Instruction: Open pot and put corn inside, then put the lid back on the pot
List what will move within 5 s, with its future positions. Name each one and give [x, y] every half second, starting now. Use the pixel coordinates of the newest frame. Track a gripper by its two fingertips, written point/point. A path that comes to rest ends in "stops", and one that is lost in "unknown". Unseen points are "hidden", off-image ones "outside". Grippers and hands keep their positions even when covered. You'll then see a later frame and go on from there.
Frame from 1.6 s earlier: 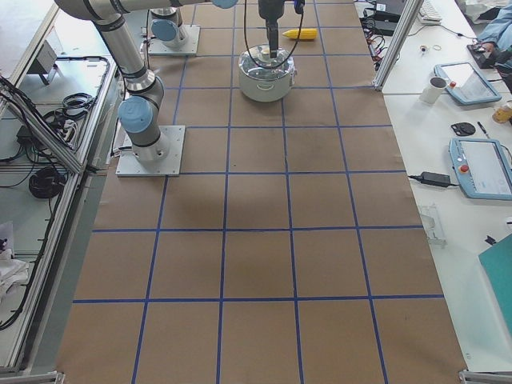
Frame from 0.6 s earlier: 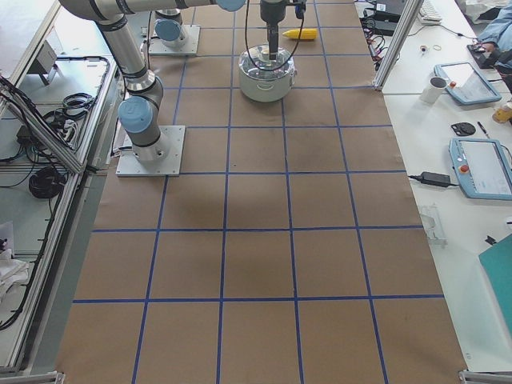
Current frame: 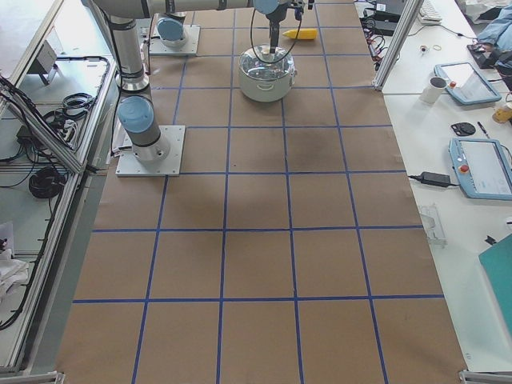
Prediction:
yellow corn cob: [301, 34] [301, 34] [301, 34] [301, 32] [300, 19] [299, 5] [294, 8] [285, 19] [277, 30] [273, 44] [271, 57]
robot's left gripper: [309, 4]/[309, 13] [307, 24]/[307, 33] [303, 33]/[303, 42] [303, 36]/[304, 40] [300, 20]/[301, 25] [296, 6]/[297, 9] [292, 5]/[294, 9] [286, 17]/[287, 21] [280, 33]/[281, 37] [278, 53]/[278, 57] [277, 58]/[277, 62]
robot's right gripper: [272, 40]/[272, 54] [274, 45]/[274, 58] [272, 51]/[271, 62] [270, 52]/[268, 62] [269, 53]/[268, 62] [270, 52]/[268, 59] [268, 42]/[268, 49] [271, 48]/[271, 57] [269, 57]/[269, 66] stops

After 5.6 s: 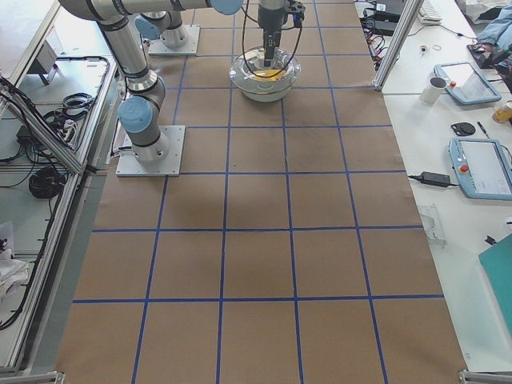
glass pot lid: [265, 70] [271, 63] [273, 60] [271, 60] stops
robot's left gripper: [276, 43]/[276, 56] [288, 12]/[291, 25] outside outside outside outside outside outside outside stops
robot's right gripper: [268, 57]/[268, 66] [273, 54]/[274, 62] [276, 47]/[276, 54] [274, 50]/[274, 57] [272, 50]/[272, 57] stops

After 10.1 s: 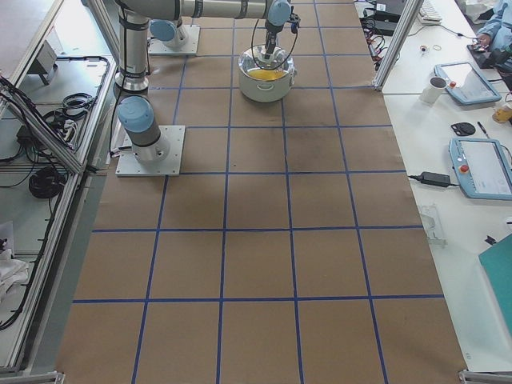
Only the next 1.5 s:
robot's right gripper: [267, 53]/[267, 60] [275, 41]/[274, 55] [287, 37]/[284, 53] [269, 42]/[267, 58]

